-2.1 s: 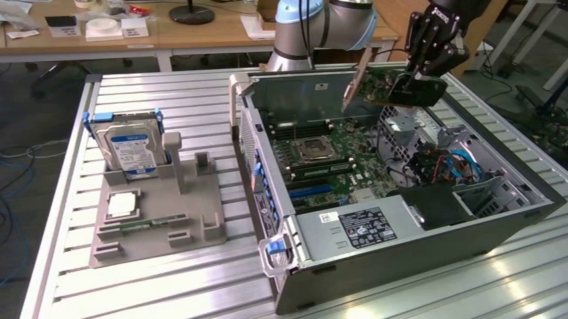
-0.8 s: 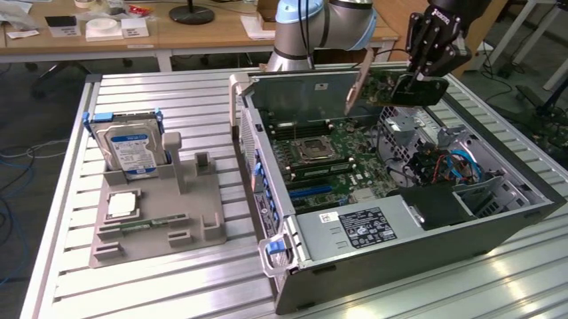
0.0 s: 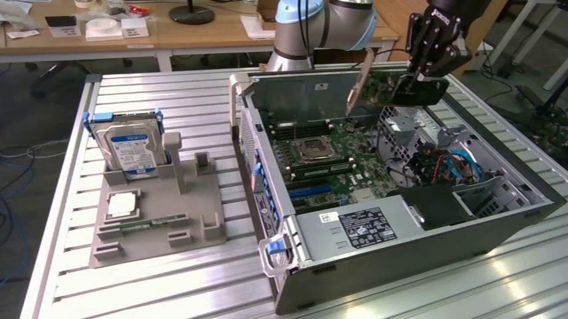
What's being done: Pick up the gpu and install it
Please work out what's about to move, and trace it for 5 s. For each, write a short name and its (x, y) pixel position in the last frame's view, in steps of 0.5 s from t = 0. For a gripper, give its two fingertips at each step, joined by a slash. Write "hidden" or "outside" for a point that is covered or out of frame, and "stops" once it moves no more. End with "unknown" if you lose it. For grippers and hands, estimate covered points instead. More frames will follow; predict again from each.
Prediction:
graphics card: (399, 86) (399, 86) (399, 87) (398, 90) (396, 92) (395, 92) (394, 92) (394, 92) (392, 93) stops

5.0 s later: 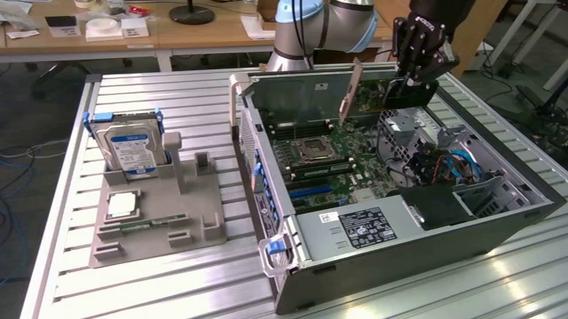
graphics card: (389, 94) (386, 94) (383, 95) (380, 96) (377, 98) (374, 100) (372, 102) (369, 105) (367, 107) (366, 111) (364, 114)
gripper: (397, 88)/(402, 94) (395, 88)/(400, 94) (391, 89)/(396, 95) (388, 89)/(393, 95) (384, 90)/(389, 96) (382, 91)/(387, 97) (380, 93)/(384, 99) (377, 97)/(381, 103) (374, 101)/(379, 108) (373, 103)/(378, 109) (372, 107)/(376, 113)

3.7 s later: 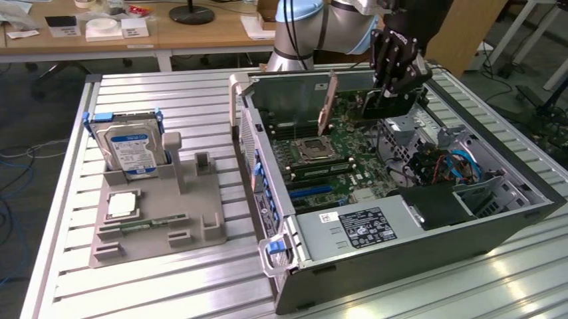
graphics card: (368, 105) (367, 109) (365, 112) (363, 115) (362, 118) (361, 120) (361, 121) (361, 123) (360, 124) (359, 127) (358, 130)
gripper: (376, 99)/(380, 105) (374, 102)/(378, 109) (373, 104)/(377, 110) (371, 109)/(375, 115) (368, 113)/(373, 119) (368, 114)/(372, 120) (368, 114)/(372, 120) (367, 115)/(371, 122) (367, 118)/(371, 124) (366, 122)/(370, 129) (364, 124)/(367, 130)

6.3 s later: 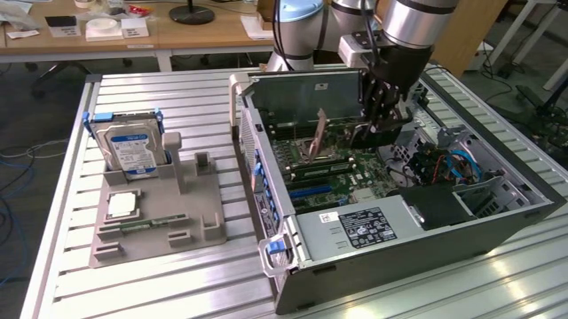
graphics card: (357, 136) (356, 139) (354, 141) (351, 142) (348, 143) (346, 144) (346, 145) (346, 147) (345, 148) (344, 151) (343, 153)
gripper: (364, 131)/(368, 137) (362, 135)/(366, 141) (362, 135)/(366, 142) (360, 136)/(364, 143) (357, 137)/(360, 143) (354, 137)/(358, 144) (354, 137)/(358, 144) (355, 139)/(358, 145) (354, 142)/(357, 149) (353, 145)/(356, 151) (352, 147)/(355, 154)

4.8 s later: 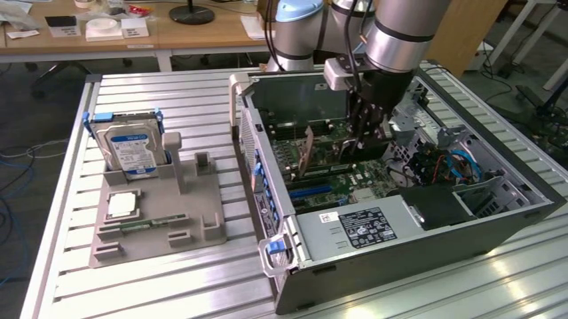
graphics card: (343, 152) (343, 153) (341, 154) (339, 155) (338, 157) (337, 159) (336, 161) (335, 162) (333, 163) stops
gripper: (352, 146)/(356, 153) (351, 148)/(355, 154) (351, 148)/(354, 155) (348, 149)/(352, 155) (347, 151)/(350, 158) (345, 153)/(349, 160) (345, 155)/(348, 161) (343, 156)/(346, 163) stops

